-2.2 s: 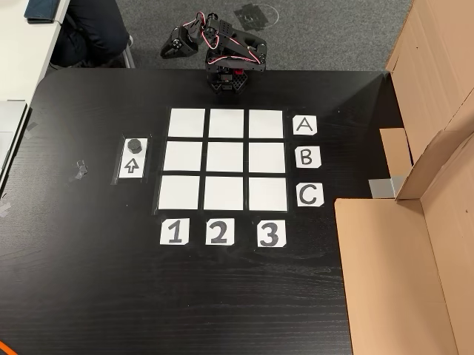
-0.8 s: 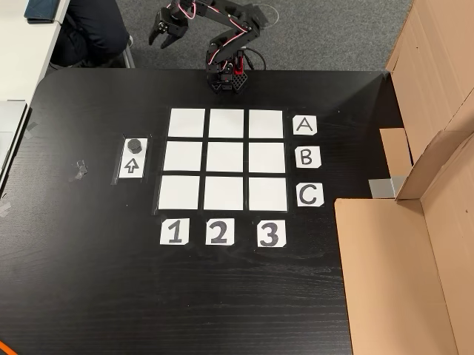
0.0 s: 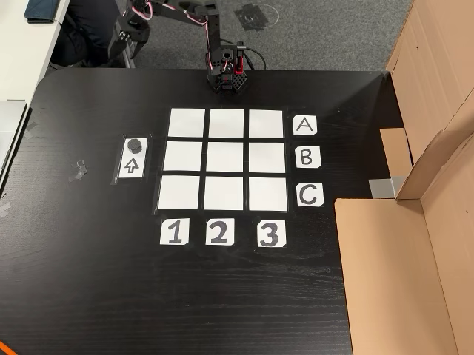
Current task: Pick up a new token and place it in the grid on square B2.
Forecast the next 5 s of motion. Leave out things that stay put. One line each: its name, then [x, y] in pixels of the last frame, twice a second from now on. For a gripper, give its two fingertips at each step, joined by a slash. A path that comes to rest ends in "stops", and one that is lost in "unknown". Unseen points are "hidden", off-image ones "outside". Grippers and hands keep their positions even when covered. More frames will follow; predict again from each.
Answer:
dark octagonal token: [134, 146] [134, 146] [134, 146] [134, 146] [134, 146] [134, 146] [134, 146] [134, 146] [133, 144] [129, 139] [125, 134]
gripper: [129, 60]/[112, 59] [131, 94]/[112, 100] [138, 118]/[120, 127] [140, 135]/[124, 144] [144, 141]/[128, 150] [144, 142]/[129, 152] [141, 143]/[126, 152] [141, 143]/[126, 151] [140, 143]/[127, 150] [140, 143]/[130, 149] [137, 141]/[128, 146]

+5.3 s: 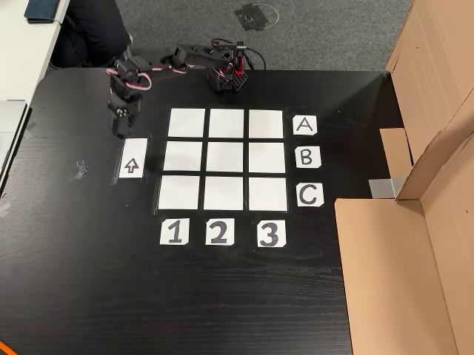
dark octagonal token: [123, 131] [145, 117] [167, 103] [195, 113] [211, 130] [218, 143] [223, 150] stops
gripper: [127, 130]/[117, 134] [127, 102]/[116, 103] [167, 99]/[159, 102] [204, 113]/[200, 119] [212, 126]/[210, 135] [219, 138]/[219, 148] [225, 145]/[225, 155] [225, 148]/[225, 158] stops

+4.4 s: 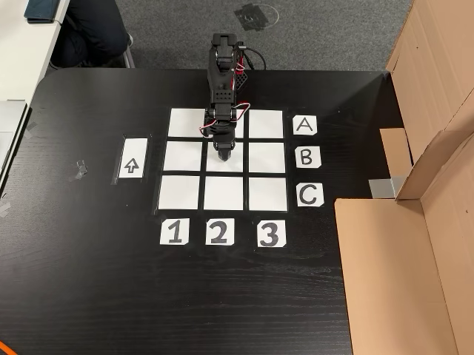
gripper: [225, 148]/[225, 158] [225, 145]/[225, 161] [223, 140]/[223, 157] [210, 119]/[207, 134] [177, 81]/[165, 86] [163, 38]/[146, 31] [167, 31]/[152, 20] [163, 37]/[155, 30] [161, 45]/[157, 41] [163, 56]/[159, 53] [165, 60]/[161, 58]

